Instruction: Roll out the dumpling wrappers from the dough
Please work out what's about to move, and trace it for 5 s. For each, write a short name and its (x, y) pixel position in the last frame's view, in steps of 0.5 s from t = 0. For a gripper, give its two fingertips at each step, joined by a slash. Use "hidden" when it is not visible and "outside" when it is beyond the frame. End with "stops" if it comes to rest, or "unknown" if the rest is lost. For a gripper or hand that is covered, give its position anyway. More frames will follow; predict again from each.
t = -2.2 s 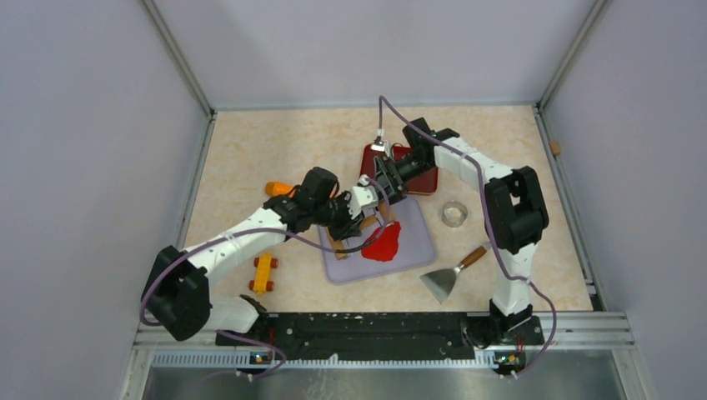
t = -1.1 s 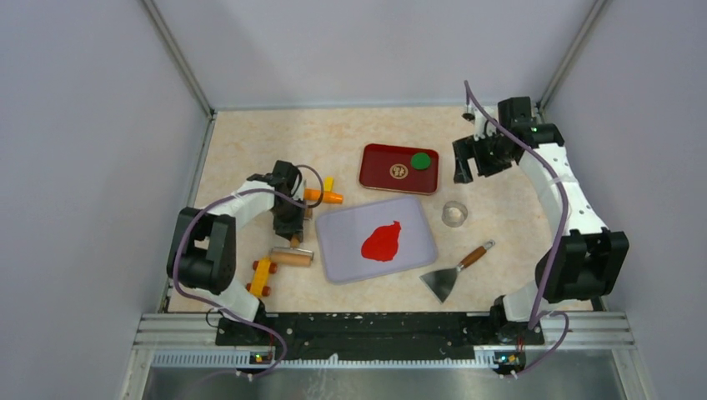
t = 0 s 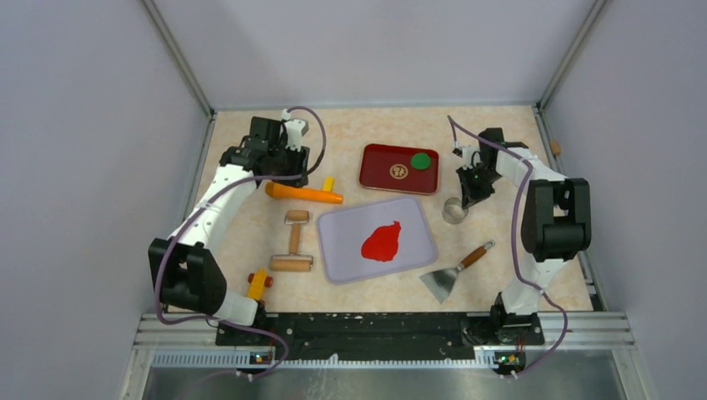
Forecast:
metal ring cutter: (454, 211) (441, 194) (413, 183) (396, 203) (385, 229) (383, 236) stops
robot's left gripper: (294, 178)/(307, 182) (340, 169)/(350, 174) (382, 177)/(391, 177) (379, 197)/(387, 196) (330, 222)/(339, 218) (317, 215)/(326, 211) (315, 214)/(324, 209) (315, 214)/(324, 209) (330, 221)/(339, 219) (360, 228)/(368, 228) (371, 236)/(377, 237)
robot's right gripper: (465, 206)/(466, 206) (457, 177)/(457, 177) (416, 185)/(416, 185) (410, 193)/(410, 193) (389, 231)/(390, 231) (391, 228)/(391, 228) (392, 233)/(393, 233) (393, 234)/(393, 234) (391, 239)/(399, 231) (409, 222)/(419, 219) (398, 240)/(404, 240)

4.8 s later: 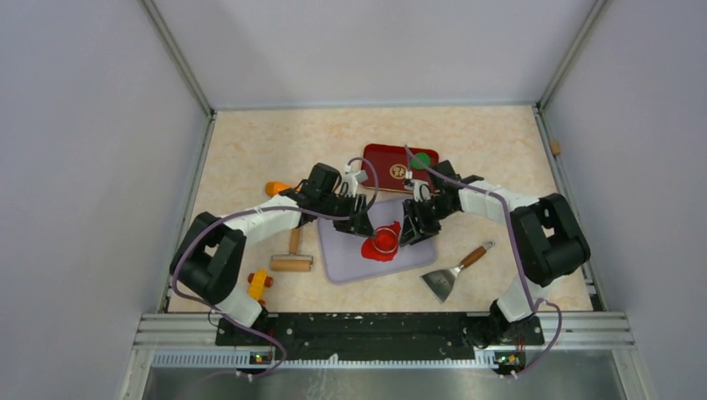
robot's right gripper: (401, 243)/(409, 242) (396, 241)/(401, 241) (395, 240)/(399, 240) (395, 240)/(397, 240) stops

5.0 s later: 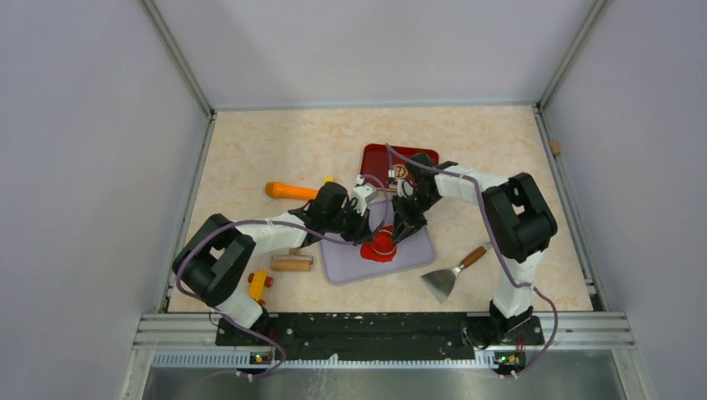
metal ring cutter: (383, 242) (383, 242) (383, 242) (380, 242) (379, 242) (379, 242) (378, 242) (380, 232) (382, 228) (382, 228) (389, 225)
robot's left gripper: (374, 241)/(374, 241) (377, 235)/(377, 235) (378, 234)/(378, 234) (375, 235)/(375, 235) (374, 236)/(374, 236) (373, 238)/(373, 238) (371, 239)/(371, 239) (362, 236)/(368, 244) (331, 214)/(340, 221) (326, 208)/(337, 216) (320, 206)/(333, 217)
robot's right gripper: (392, 242)/(393, 242) (393, 242)/(393, 242) (393, 242)/(393, 242) (389, 241)/(390, 241) (388, 240)/(389, 240) (387, 240)/(387, 240) (386, 240)/(387, 240) (381, 226)/(386, 224) (386, 215)/(386, 215) (387, 216)/(395, 210) (381, 225)/(384, 222)

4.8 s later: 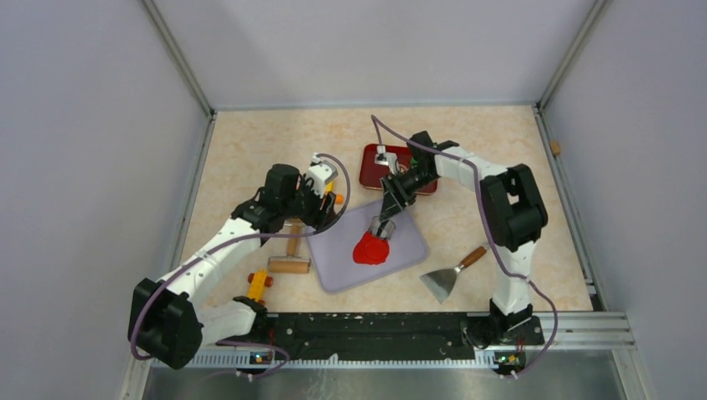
metal ring cutter: (382, 228) (399, 221) (417, 214) (434, 207) (464, 209) stops
robot's left gripper: (323, 206)/(335, 216) (319, 204)/(332, 214) (317, 200)/(331, 210) (319, 199)/(334, 210) (317, 209)/(335, 220) (315, 208)/(333, 220) (316, 205)/(327, 221) (314, 211)/(326, 224) (321, 210)/(328, 219) (327, 217)/(330, 220) (330, 222)/(330, 222)
robot's right gripper: (380, 220)/(386, 215) (384, 227)/(385, 226) (382, 216)/(382, 216) (430, 209)/(430, 208) (459, 207)/(461, 206) (441, 193)/(457, 182) (406, 185)/(415, 176) (402, 224)/(408, 206) (389, 219)/(396, 210) (383, 213)/(390, 207) (390, 233)/(388, 213)

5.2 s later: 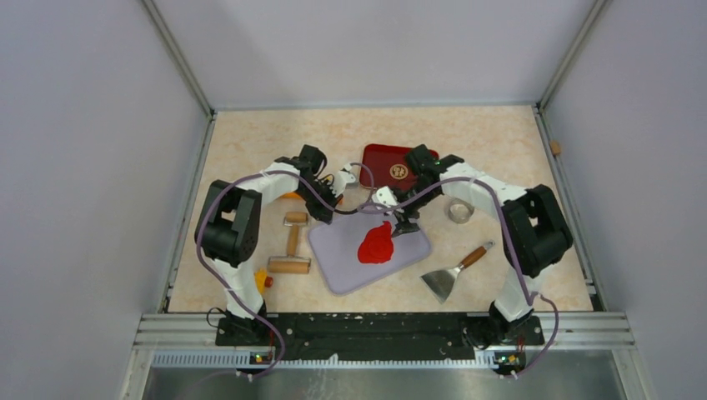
robot's right gripper: (391, 236)/(379, 214) (396, 243)/(380, 224) (394, 244)/(380, 225) (391, 244)/(378, 227) (387, 239)/(382, 232) (385, 233)/(384, 229) (376, 222)/(375, 219) (375, 225)/(372, 216) (388, 229)/(382, 217) (389, 232)/(385, 225) (384, 228)/(384, 227)

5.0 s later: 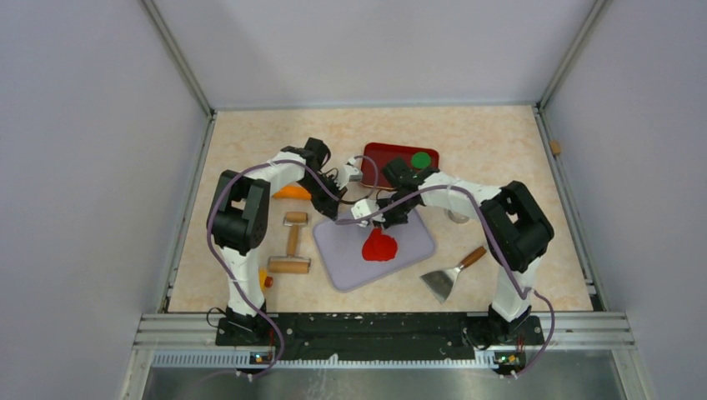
red dough trimming: (376, 243) (371, 242) (382, 221) (385, 209) (381, 179) (380, 195) (386, 209) (392, 214) stops
robot's left gripper: (336, 219)/(336, 219) (337, 218)/(337, 218) (338, 217)/(338, 217) (338, 216)/(338, 216) (338, 217)/(338, 217) (339, 216)/(339, 216) (339, 215)/(340, 216) (338, 212)/(340, 215) (349, 195)/(359, 195) (341, 168)/(353, 171) (359, 158)/(372, 174)
robot's right gripper: (382, 227)/(381, 225) (366, 223)/(366, 221) (389, 201)/(389, 200) (392, 181)/(393, 180) (389, 151)/(389, 150) (389, 173)/(389, 171) (393, 192)/(393, 190) (393, 214)/(396, 199) (396, 213)/(400, 195) (414, 184)/(421, 166) (488, 178)/(514, 159)

